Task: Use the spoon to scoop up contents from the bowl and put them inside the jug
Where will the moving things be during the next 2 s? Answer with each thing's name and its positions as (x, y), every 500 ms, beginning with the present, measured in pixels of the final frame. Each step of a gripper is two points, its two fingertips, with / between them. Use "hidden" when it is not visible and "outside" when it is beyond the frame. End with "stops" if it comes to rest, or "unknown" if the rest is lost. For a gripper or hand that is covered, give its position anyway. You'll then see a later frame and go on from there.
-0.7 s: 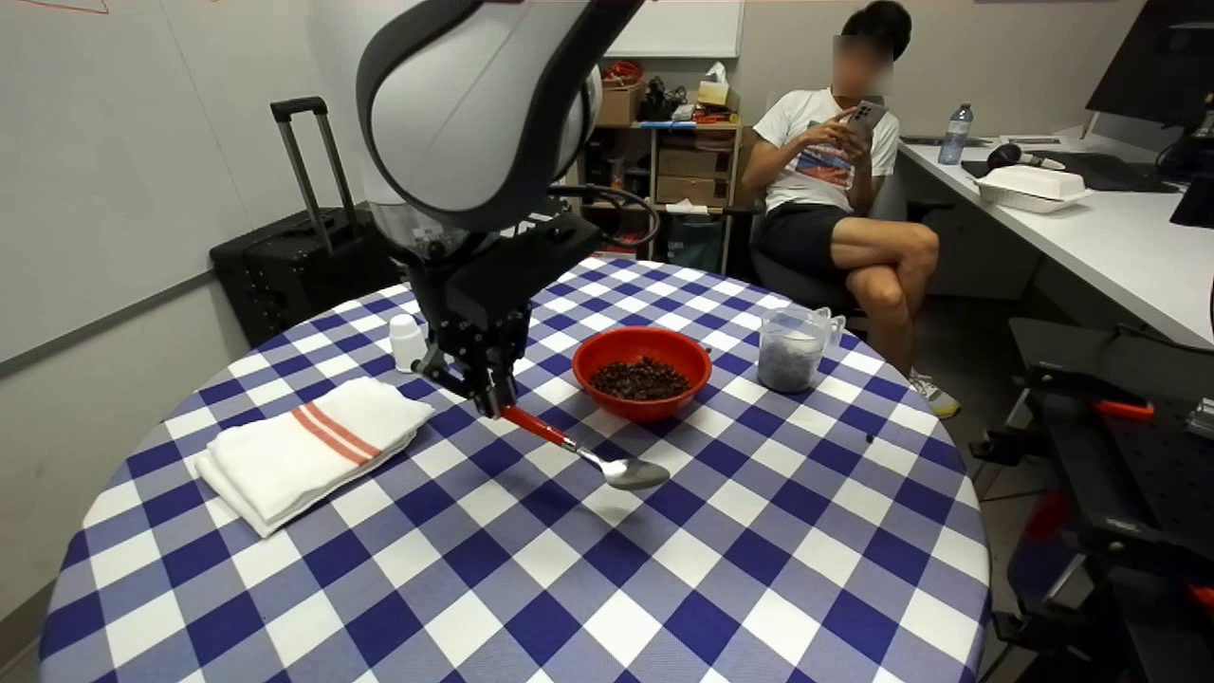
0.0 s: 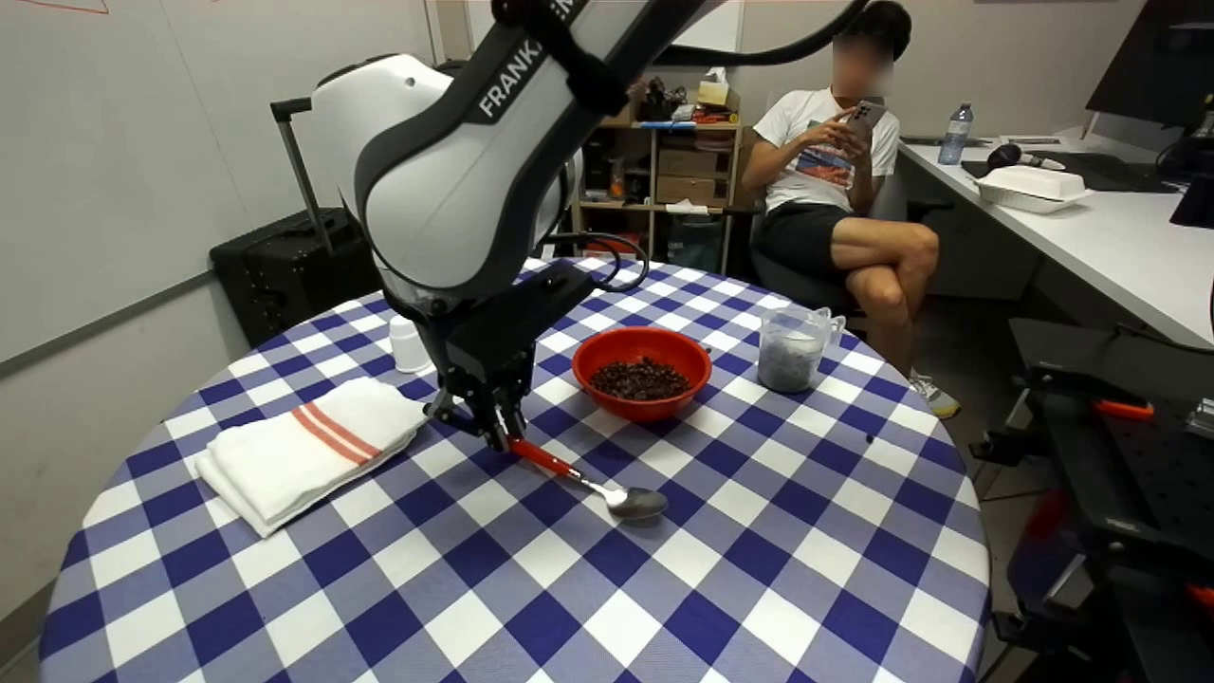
gripper: (517, 436)/(506, 447) (517, 434)/(500, 451) (522, 402)/(473, 444) (532, 344)/(482, 383) (637, 320)/(611, 362)

